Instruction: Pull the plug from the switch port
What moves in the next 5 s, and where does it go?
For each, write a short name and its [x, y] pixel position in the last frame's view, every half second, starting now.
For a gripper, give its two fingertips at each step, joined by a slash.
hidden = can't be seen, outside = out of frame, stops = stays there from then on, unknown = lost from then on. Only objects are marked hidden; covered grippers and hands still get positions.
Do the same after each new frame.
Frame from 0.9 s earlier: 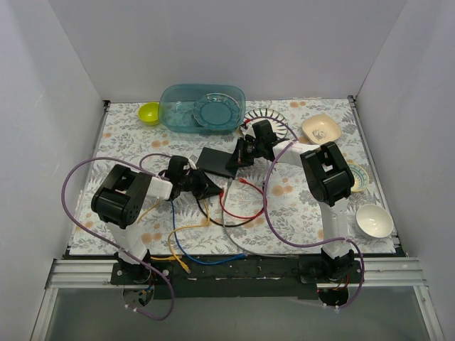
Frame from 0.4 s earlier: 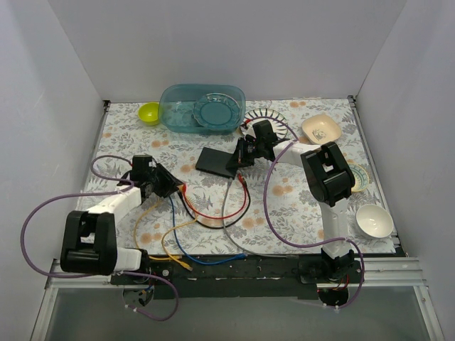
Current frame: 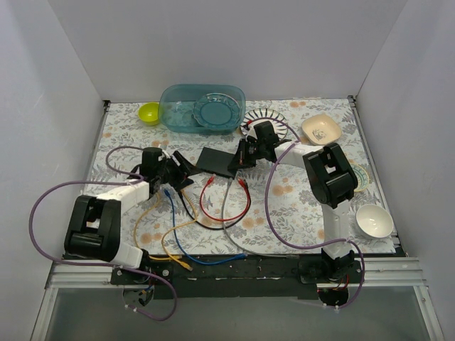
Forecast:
robot's left gripper: [194, 181]/[202, 171] [223, 188]/[228, 183] [227, 180]/[231, 175] [227, 180]/[231, 177] [227, 180]/[232, 177] [228, 180]/[230, 179] [228, 180]/[230, 179] [226, 185]/[227, 184] [218, 192]/[219, 192] [192, 182]/[200, 174] [167, 184]/[173, 176]
robot's right gripper: [229, 167]/[229, 167] [229, 168]/[229, 168] [229, 168]/[229, 168] [229, 168]/[229, 168] [229, 168]/[229, 168] [229, 168]/[229, 168] [229, 168]/[229, 168] [229, 168]/[229, 168] [230, 168]/[230, 168] [234, 167]/[234, 167] [263, 195]/[263, 195]

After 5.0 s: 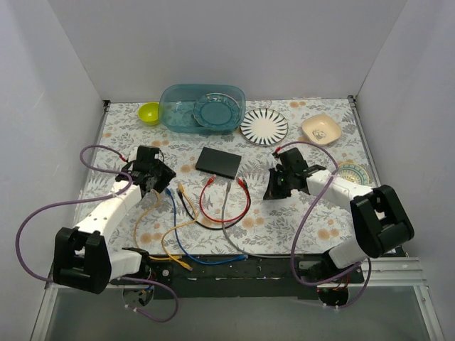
black network switch: [218, 163] [218, 163] [218, 163] [218, 163] [218, 163] [218, 163] [218, 163] [218, 163] [218, 163] [218, 163] [223, 174]
red cable: [225, 200] [225, 200] [219, 198] [187, 192] [175, 188] [175, 188] [170, 191] [140, 205] [132, 209] stops
grey cable: [242, 232] [242, 232] [233, 232] [184, 231] [161, 230] [161, 230] [159, 231] [150, 237] stops
black cable: [216, 210] [216, 210] [209, 208] [174, 202] [152, 199] [152, 199] [149, 200] [132, 208] [127, 210] stops
blue cable: [193, 238] [193, 238] [189, 238] [168, 239] [155, 239] [155, 239] [154, 240] [148, 242] stops
yellow cable: [179, 228] [179, 228] [174, 228] [144, 228] [127, 227] [127, 227] [124, 228] [110, 231] stops
yellow cable: [149, 229] [149, 229] [147, 229] [137, 233] [128, 233] [128, 233] [126, 234] [112, 241] [108, 243] stops
robot's left gripper: [169, 183]/[175, 175] [265, 213]/[272, 212] [249, 220]/[250, 220] [171, 217]/[172, 216] [126, 198]/[126, 196] [185, 188]/[186, 187] [154, 202]/[154, 201] [122, 210]/[122, 209] [185, 159]/[187, 157] [190, 156]/[191, 155] [202, 170]/[202, 169]
robot's right gripper: [264, 198]/[264, 198] [271, 196]/[271, 196] [274, 194]/[274, 194] [273, 195]/[273, 195] [272, 196]/[272, 196] [270, 198]/[270, 198] [269, 195]/[269, 195] [267, 193]/[267, 193] [254, 178]/[254, 178] [242, 172]/[242, 172] [244, 175]/[244, 175]

